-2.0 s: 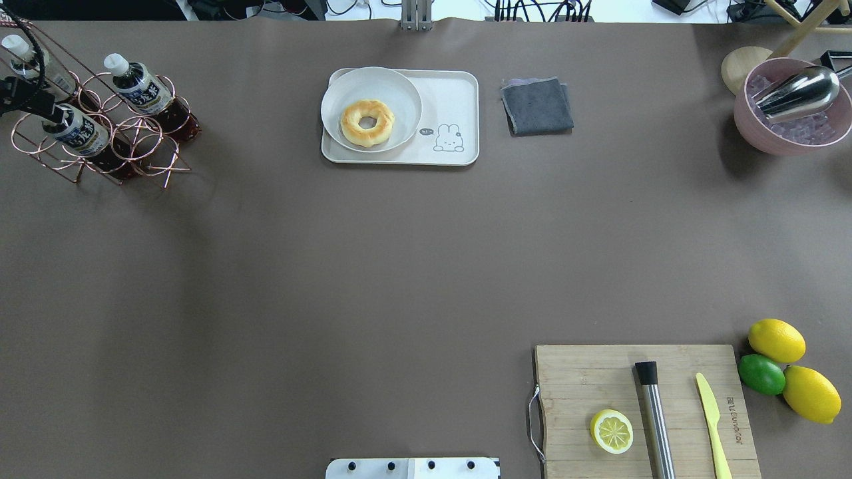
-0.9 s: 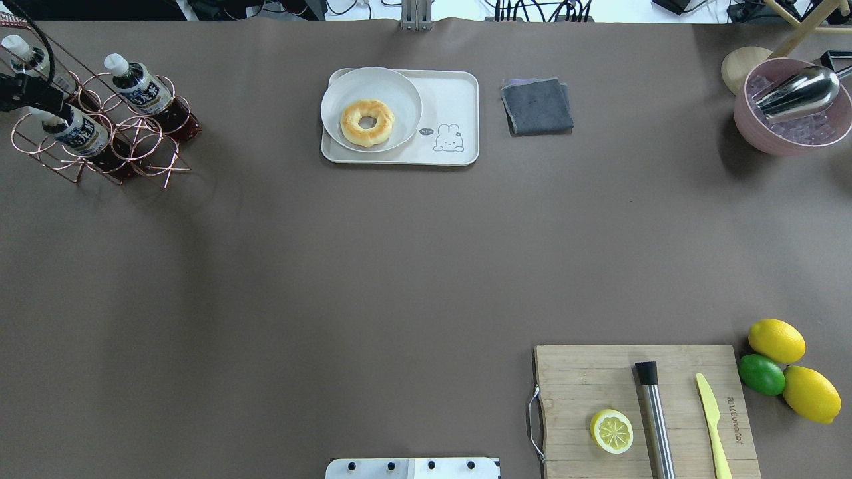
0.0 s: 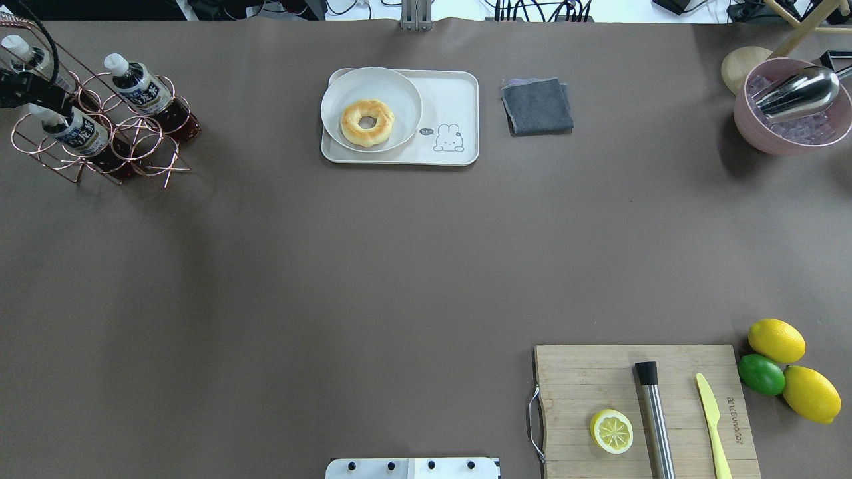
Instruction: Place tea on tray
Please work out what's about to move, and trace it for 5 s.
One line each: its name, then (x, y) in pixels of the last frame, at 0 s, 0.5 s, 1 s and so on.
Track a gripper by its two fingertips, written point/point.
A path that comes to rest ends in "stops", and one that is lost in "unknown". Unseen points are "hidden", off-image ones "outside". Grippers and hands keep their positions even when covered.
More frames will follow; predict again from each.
dark tea bottle with white cap: (88, 141) (83, 134) (76, 125) (53, 98) (28, 79) (55, 133) (92, 173) (176, 203) (299, 248) (370, 272) (395, 276)
left gripper: (47, 121)/(56, 108) (40, 114)/(50, 101) (31, 103)/(40, 90) (1, 71)/(11, 57) outside outside (39, 147)/(51, 131) (135, 178)/(148, 164) (270, 225)/(287, 216) (351, 250)/(371, 245) (381, 253)/(401, 249)

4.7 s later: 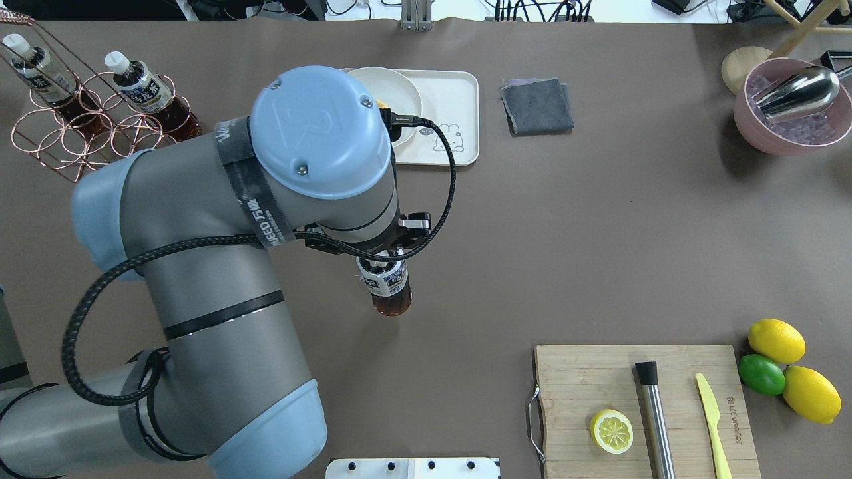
dark tea bottle with white cap: (386, 277) (399, 272) (406, 255) stops
left gripper: (371, 255)/(391, 251) (385, 250)/(405, 246) (394, 234)/(414, 230) (388, 230)/(409, 226) (385, 230)/(422, 224) (366, 218)/(404, 210) (225, 183)/(245, 153) (130, 167)/(148, 137) (106, 160)/(124, 130) outside outside
right gripper: outside outside outside outside outside outside outside (832, 108)/(850, 112) (779, 110)/(830, 109) (698, 116)/(761, 117) (608, 126)/(672, 133)

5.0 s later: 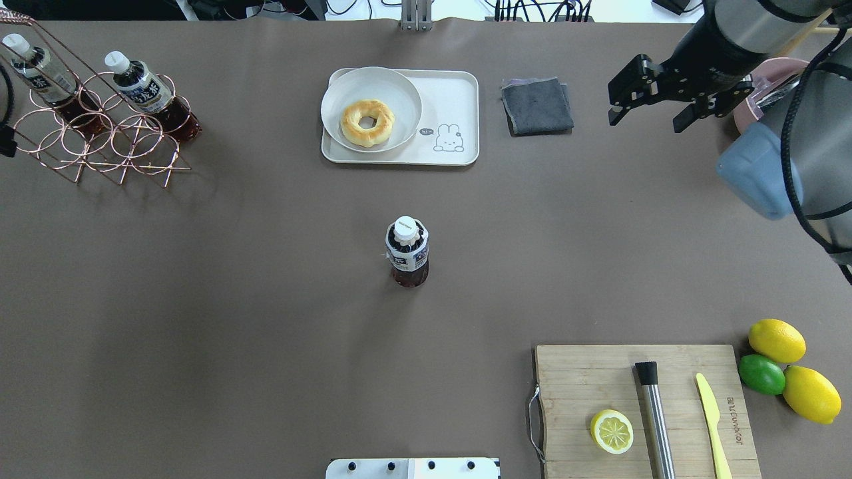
dark tea bottle with white cap: (407, 253) (407, 253) (407, 253) (407, 253) (407, 253) (408, 251) (409, 249) (410, 245) (427, 183) (463, 135) (474, 95)
right gripper: (612, 124)/(676, 130) (554, 151)/(621, 160) (476, 199)/(547, 209) (421, 231)/(494, 240) (370, 220)/(443, 229) (378, 220)/(436, 228) (387, 221)/(430, 227) (396, 220)/(425, 224) (415, 146)/(442, 150) (453, 92)/(478, 95) (465, 49)/(489, 51)

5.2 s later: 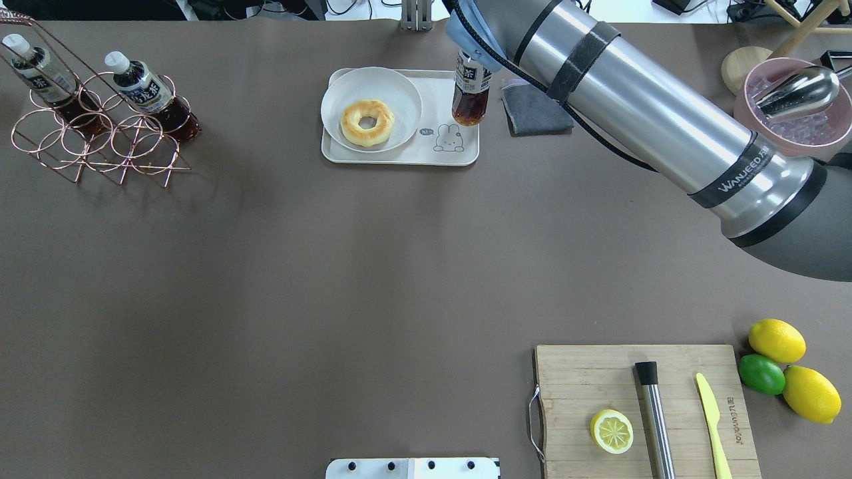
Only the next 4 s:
dark tea bottle with white cap: (473, 79) (460, 86) (453, 91) stops
right gripper: (463, 32)/(487, 35) (451, 42)/(475, 44) (444, 47)/(470, 50) (442, 42)/(482, 47) (495, 53)/(559, 60) (697, 113)/(748, 120) (815, 122)/(851, 129) outside outside

